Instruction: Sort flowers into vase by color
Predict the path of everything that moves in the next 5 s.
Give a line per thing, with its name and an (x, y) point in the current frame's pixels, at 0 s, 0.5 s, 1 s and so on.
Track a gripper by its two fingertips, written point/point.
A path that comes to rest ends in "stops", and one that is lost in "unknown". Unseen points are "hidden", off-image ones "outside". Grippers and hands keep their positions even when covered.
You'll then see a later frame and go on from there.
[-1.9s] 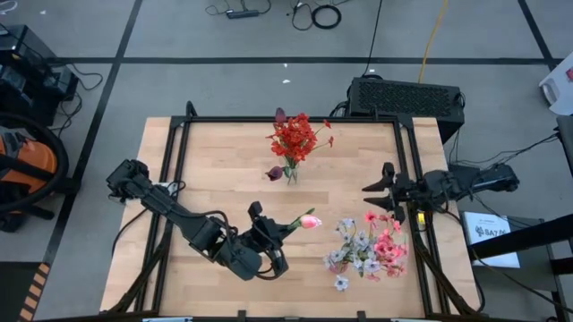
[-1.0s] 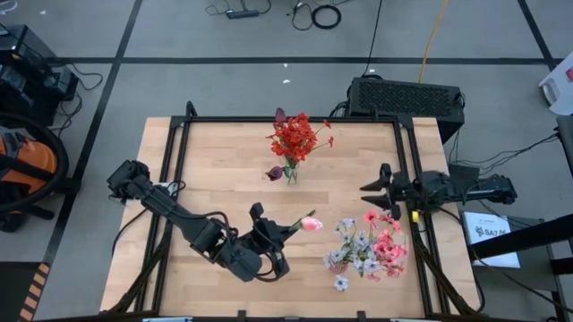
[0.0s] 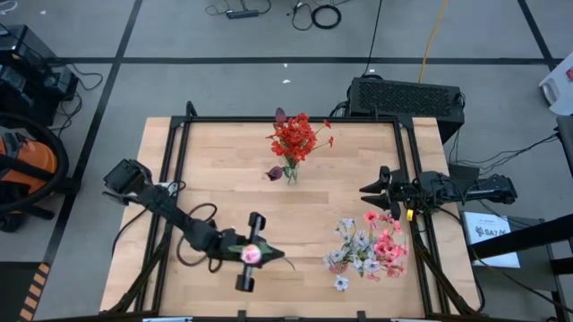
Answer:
pink tulip: (257, 254) (279, 261) (293, 258) (302, 259) (309, 272) (312, 279) (318, 287) (325, 292) (331, 296) stops
robot's left gripper: (284, 256)/(284, 256) (301, 267)/(301, 267) (320, 259)/(320, 259) (327, 255)/(327, 255) (333, 267)/(333, 267) (333, 270)/(333, 270) (343, 281)/(343, 281) (349, 285)/(349, 285) stops

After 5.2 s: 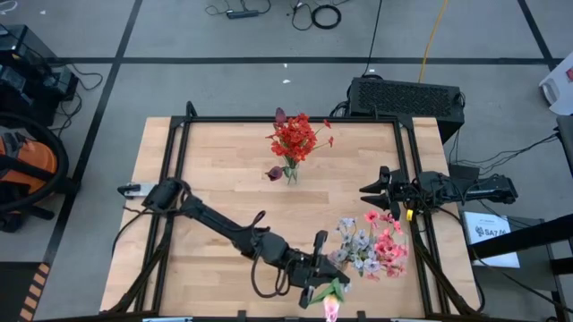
pink tulip: (332, 292) (335, 290) (339, 285) (344, 279) stops
robot's left gripper: (349, 282)/(349, 282) (349, 276)/(349, 276) (348, 275)/(348, 275) (352, 271)/(352, 271) (351, 270)/(351, 271) (351, 269)/(349, 276) (347, 266)/(344, 277) (333, 260)/(329, 271) (310, 232)/(308, 243) (283, 202)/(282, 211) (256, 192)/(256, 201)

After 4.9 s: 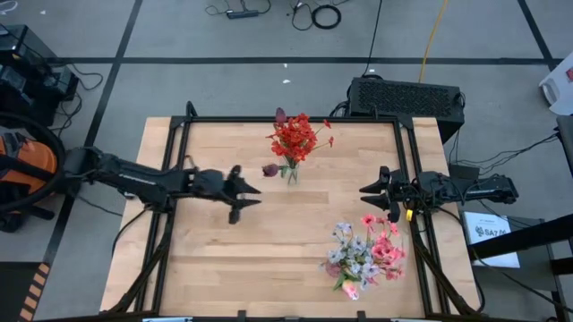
robot's left gripper: (261, 193)/(261, 202) (240, 187)/(240, 195) (233, 178)/(233, 186) (231, 177)/(230, 185) (224, 177)/(222, 185) (227, 185)/(226, 193) stops

